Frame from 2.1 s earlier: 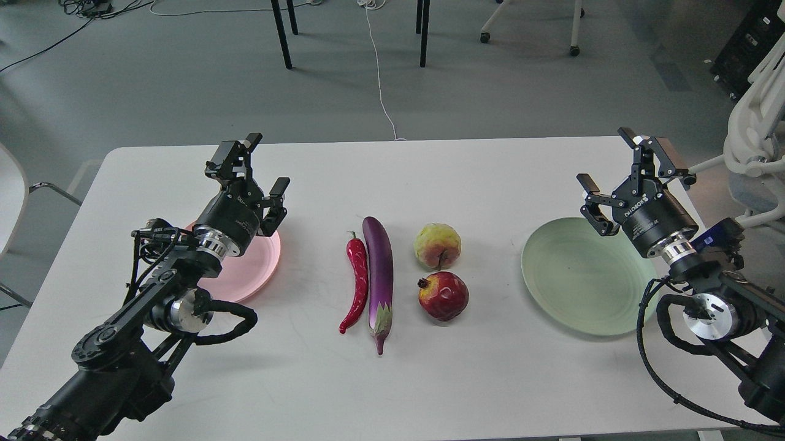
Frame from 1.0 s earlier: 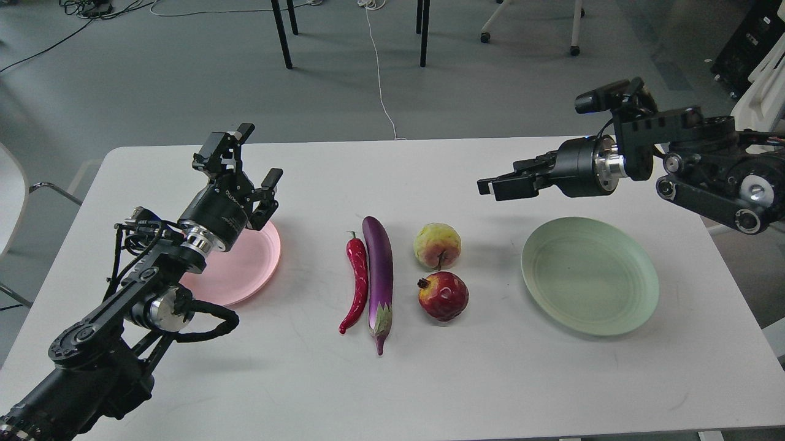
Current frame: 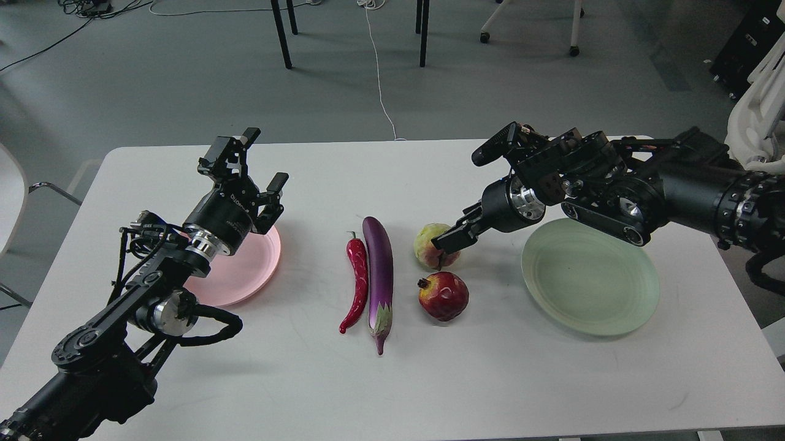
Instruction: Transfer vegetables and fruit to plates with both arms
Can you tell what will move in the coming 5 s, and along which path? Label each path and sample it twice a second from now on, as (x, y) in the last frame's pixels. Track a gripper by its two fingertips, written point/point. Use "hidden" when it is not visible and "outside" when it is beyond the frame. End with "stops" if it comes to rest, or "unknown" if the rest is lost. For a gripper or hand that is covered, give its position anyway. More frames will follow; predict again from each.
yellow-green peach: (438, 246) (437, 246) (441, 237) (490, 204) (594, 216) (597, 236) (601, 242) (602, 244) (602, 244) hidden hidden
red pomegranate: (443, 296) (443, 296) (443, 296) (443, 296) (443, 296) (443, 296) (443, 296) (443, 296) (443, 296) (442, 297) (462, 296)
robot's right gripper: (435, 245)/(464, 219) (428, 254)/(457, 228) (430, 251)/(447, 235) (486, 196)/(504, 180) (588, 221)/(608, 203) (588, 245)/(619, 219) (566, 211)/(598, 184) (460, 259)/(481, 220) (430, 305)/(446, 263) (428, 315)/(445, 275) (431, 313)/(439, 291)

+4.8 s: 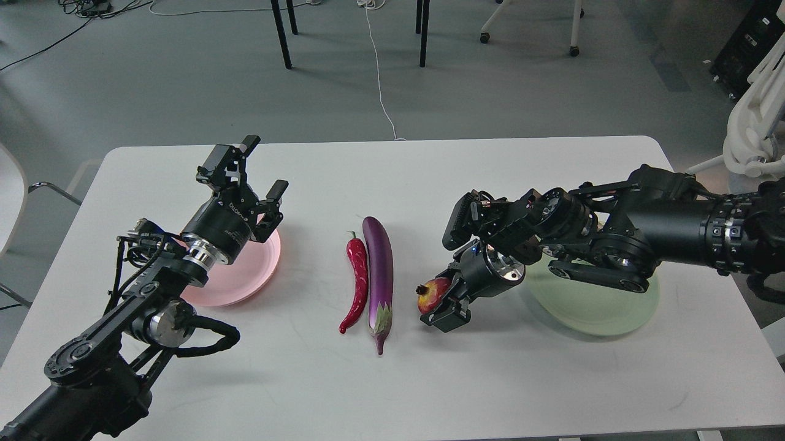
red pomegranate: (442, 299) (507, 291) (572, 283) (604, 287) (606, 295) stops
red chili pepper: (357, 283) (357, 283) (357, 283) (357, 283) (357, 283) (357, 283) (357, 283) (357, 283) (357, 283) (351, 282) (340, 288)
robot's left gripper: (259, 140)/(288, 181) (259, 140)/(288, 181) (263, 140)/(293, 181) (265, 138)/(294, 179) (262, 137)/(292, 179) (274, 118)/(295, 159) (432, 242)/(396, 221) (412, 249)/(370, 238) (413, 276)/(371, 261) (409, 283)/(367, 269) (412, 280)/(378, 270)
robot's right gripper: (425, 316)/(434, 291) (451, 264)/(461, 242) (566, 273)/(578, 250) (588, 300)/(610, 262) (552, 238)/(580, 208) (585, 81)/(576, 128) (645, 108)/(619, 155) (675, 123)/(632, 165) (674, 129)/(630, 169) stops

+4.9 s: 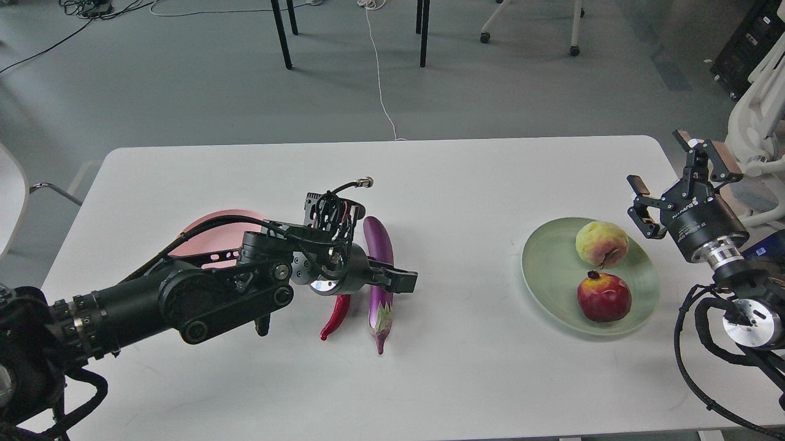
purple eggplant: (379, 282) (384, 282) (388, 277) (401, 238) (323, 218) (243, 237) (228, 249) (224, 253) stops
robot's left gripper: (412, 282)/(375, 271) (404, 282)/(368, 272) (397, 282)/(383, 278) (418, 263)/(408, 260) (319, 207)/(309, 205) (237, 237)/(226, 235) (228, 250)/(189, 243) (240, 237)/(201, 227) (352, 202)/(317, 188) (372, 262)/(334, 248) (356, 278)/(318, 263)
robot's right gripper: (677, 132)/(633, 173) (677, 133)/(633, 174) (677, 133)/(633, 174) (676, 135)/(633, 175) (674, 135)/(632, 176) (671, 137)/(629, 178) (670, 141)/(628, 182) stops

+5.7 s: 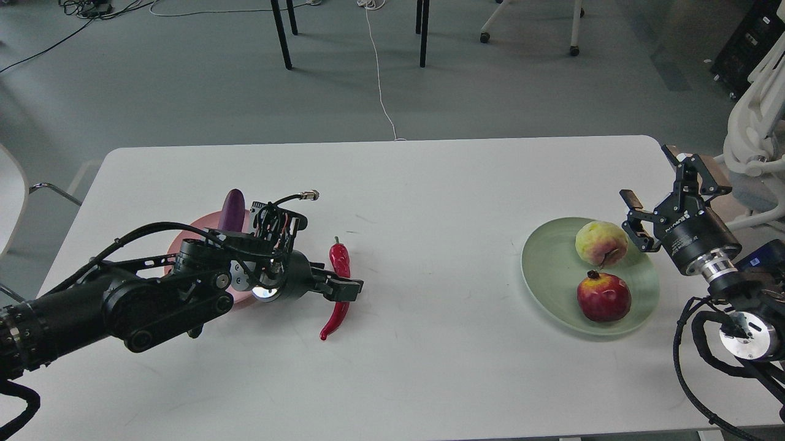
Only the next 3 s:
red chili pepper: (340, 288) (334, 254) (305, 233) (269, 241) (254, 251) (248, 257) (247, 258)
robot's left gripper: (356, 289)/(330, 279) (344, 277)/(339, 275) (286, 231)/(280, 228) (271, 236)/(265, 236) (273, 244)/(253, 249) (281, 236)/(238, 247) (343, 101)/(341, 147)
robot's right gripper: (666, 147)/(626, 187) (666, 152)/(626, 192) (661, 153)/(622, 193) (658, 154)/(620, 194) (656, 154)/(618, 194) (656, 155)/(618, 195) (667, 118)/(624, 160)

